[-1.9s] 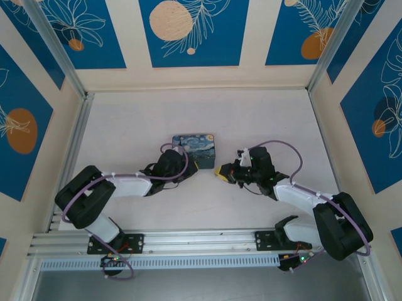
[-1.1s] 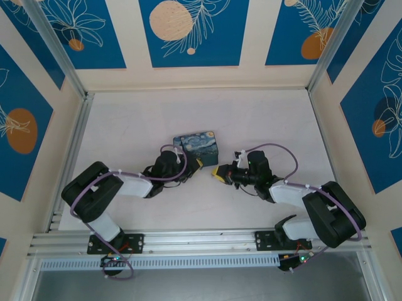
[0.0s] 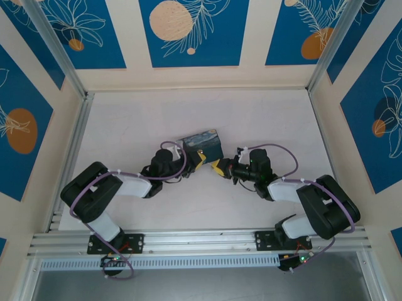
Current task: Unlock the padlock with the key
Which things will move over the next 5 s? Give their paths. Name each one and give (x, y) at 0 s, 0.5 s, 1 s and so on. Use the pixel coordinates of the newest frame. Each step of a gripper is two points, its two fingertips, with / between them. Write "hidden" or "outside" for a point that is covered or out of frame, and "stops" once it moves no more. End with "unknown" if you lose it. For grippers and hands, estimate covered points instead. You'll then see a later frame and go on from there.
robot's right gripper: (214, 164)/(214, 165) (214, 162)/(214, 163) (214, 162)/(214, 162) (213, 161)/(213, 161) (212, 161)/(212, 161) (216, 161)/(216, 161) (214, 161)/(214, 161) (212, 160)/(212, 160) (211, 159)/(211, 159) (209, 158)/(209, 158) (209, 155)/(209, 155)

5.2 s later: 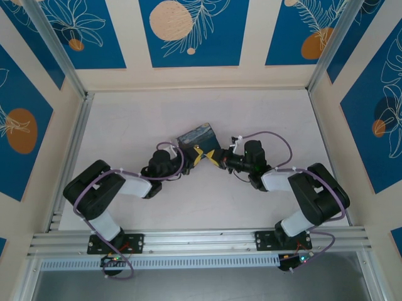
Starry Night tin box: (199, 144) (194, 142) (190, 139) (190, 141) (193, 147) (195, 151) (197, 152) (199, 152) (199, 152) (199, 153) (200, 157)
small blue padlock: (202, 156) (200, 154) (197, 153) (198, 155) (200, 161) (201, 166) (203, 167) (204, 166) (204, 168) (202, 171) (200, 176)
small silver keys: (207, 158) (204, 157) (202, 155) (202, 158) (204, 165) (205, 171) (206, 172) hidden hidden (205, 176) (203, 181)
robot's left gripper: (202, 153)/(202, 153) (200, 152)/(200, 151) (200, 153)/(200, 152) (200, 155)/(200, 154) (201, 161)/(201, 161) (200, 165)/(201, 165) (202, 166)/(203, 165) (203, 165)/(204, 164) (204, 163)/(204, 162) (200, 171)/(201, 170) (194, 178)/(202, 173)
robot's right gripper: (209, 154)/(209, 154) (203, 153)/(203, 153) (203, 153)/(203, 153) (202, 152)/(204, 156) (210, 154)/(216, 161) (209, 165)/(217, 163) (207, 173)/(215, 169) (206, 170)/(210, 167) (208, 168)/(209, 167) (214, 169)/(222, 166) (212, 177)/(219, 177)

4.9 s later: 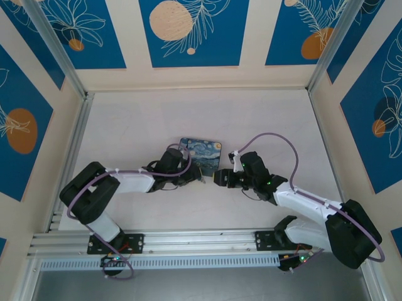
Starry Night tin box: (200, 157) (200, 157) (194, 147) (194, 147) (194, 148) stops
small blue padlock: (200, 176) (200, 175) (199, 167) (199, 167) (199, 167) (200, 167) (201, 168) stops
small silver keys: (203, 181) (200, 182) (196, 177) (196, 177) (197, 177) (200, 176) stops
robot's left gripper: (196, 176)/(200, 174) (182, 171)/(198, 165) (173, 174)/(190, 168) (173, 175)/(191, 168) (172, 169)/(189, 161) (173, 169)/(189, 160) (173, 165)/(189, 156) (173, 164)/(190, 154) (173, 164)/(189, 154) (170, 162)/(187, 152) (163, 157)/(183, 151)
robot's right gripper: (214, 176)/(221, 176) (207, 180)/(214, 181) (205, 152)/(211, 153) (204, 169)/(210, 170) (197, 167)/(204, 168) (200, 169)/(201, 169) (205, 161)/(211, 161) (203, 170)/(209, 170) (201, 170)/(206, 170) (202, 169)/(202, 169) (205, 170)/(205, 170)

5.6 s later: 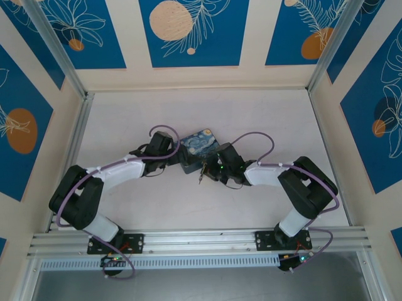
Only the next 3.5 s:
small blue padlock: (205, 169) (208, 167) (211, 164) (205, 168) (186, 181) stops
small silver keys: (201, 179) (204, 175) (208, 171) (203, 175) (186, 188) stops
robot's left gripper: (164, 159)/(184, 154) (166, 159)/(185, 153) (167, 158)/(186, 152) (157, 146)/(177, 140) (134, 131)/(153, 121) (118, 137)/(139, 129) (105, 143)/(128, 139) (114, 146)/(136, 145)
robot's right gripper: (205, 172)/(205, 172) (207, 165)/(207, 165) (222, 153)/(222, 153) (200, 177)/(200, 177) (166, 174)/(166, 174) (187, 136)/(204, 141) (258, 119)/(275, 130) (266, 142)/(287, 147)

